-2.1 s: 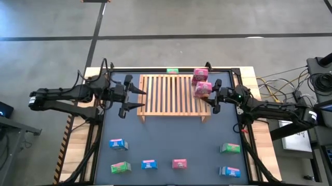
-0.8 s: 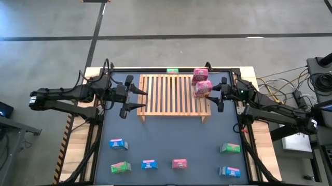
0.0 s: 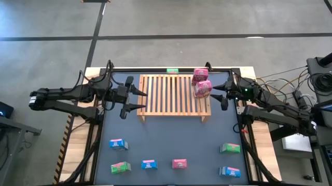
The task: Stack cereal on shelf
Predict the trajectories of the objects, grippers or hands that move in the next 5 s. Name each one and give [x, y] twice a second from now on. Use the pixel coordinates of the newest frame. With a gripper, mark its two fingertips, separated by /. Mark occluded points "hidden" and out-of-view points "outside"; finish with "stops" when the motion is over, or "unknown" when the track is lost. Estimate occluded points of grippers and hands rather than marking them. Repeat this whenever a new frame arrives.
robot's left gripper: [148, 96]/[146, 106] [148, 96]/[146, 106] [148, 96]/[146, 106] [148, 96]/[146, 106] [148, 97]/[146, 106] [148, 97]/[146, 106] [148, 97]/[146, 106] [150, 99]/[148, 108] [152, 108]/[150, 117] stops
robot's right gripper: [210, 94]/[212, 88] [211, 90]/[214, 84] [208, 91]/[211, 85] [208, 92]/[210, 86] [214, 92]/[217, 85] [220, 108]/[217, 99] [204, 130]/[201, 121] [190, 153]/[187, 143] [182, 161]/[180, 152] [179, 170]/[177, 161] [180, 173]/[177, 158]

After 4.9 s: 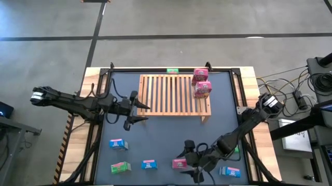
pink cereal box: [179, 164] [179, 164] [179, 164] [179, 164] [179, 164] [179, 163] [184, 154] [195, 133] [205, 112] [204, 108] [203, 105]
robot's right gripper: [180, 173]/[177, 159] [182, 172]/[180, 157] [182, 170]/[181, 157] [183, 169]/[181, 156] [182, 168]/[181, 156] [182, 167]/[181, 157] [184, 165]/[183, 157] [195, 140]/[194, 132] [212, 116]/[212, 108] [210, 109]/[211, 101] [208, 107]/[208, 100]

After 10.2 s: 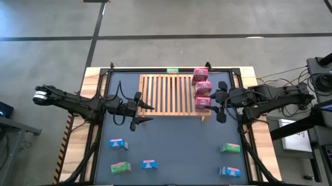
robot's left gripper: [155, 110]/[154, 119] [155, 110]/[154, 119] [155, 110]/[154, 119] [155, 110]/[154, 119] [155, 110]/[154, 119] [152, 111]/[151, 120] [142, 128]/[141, 135] [126, 137]/[125, 145] [114, 138]/[115, 147] [114, 139]/[115, 149] [113, 140]/[114, 147]
robot's right gripper: [204, 107]/[204, 99] [203, 106]/[204, 98] [203, 108]/[205, 95] [209, 104]/[210, 90] [216, 108]/[212, 93] [208, 140]/[199, 124] [210, 167]/[202, 151] [202, 175]/[195, 160] stops

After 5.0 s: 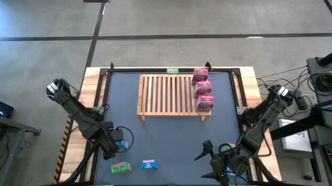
blue cereal box: [119, 145] [122, 141] [142, 127] [159, 98] [164, 85] [168, 78] [169, 77] stops
robot's left gripper: [113, 140]/[114, 147] [113, 139]/[113, 144] [136, 123]/[135, 129] [153, 88]/[153, 93] [163, 73]/[163, 78] [161, 74]/[161, 79] [163, 72]/[163, 77] [163, 71]/[163, 77] [163, 71]/[164, 78] [164, 72]/[164, 80] [157, 67]/[158, 76]
robot's right gripper: [201, 177]/[194, 161] [201, 177]/[194, 161] [200, 175]/[194, 160] [200, 175]/[194, 160] [200, 173]/[194, 158] [200, 173]/[193, 158] [200, 173]/[193, 158] stops

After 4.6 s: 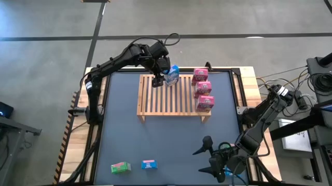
robot's left gripper: [164, 71]/[164, 80] [153, 65]/[155, 74] [154, 71]/[158, 79] [158, 76]/[162, 84] [166, 73]/[172, 83] [167, 76]/[171, 83] [170, 81]/[171, 85] [167, 78]/[167, 83] stops

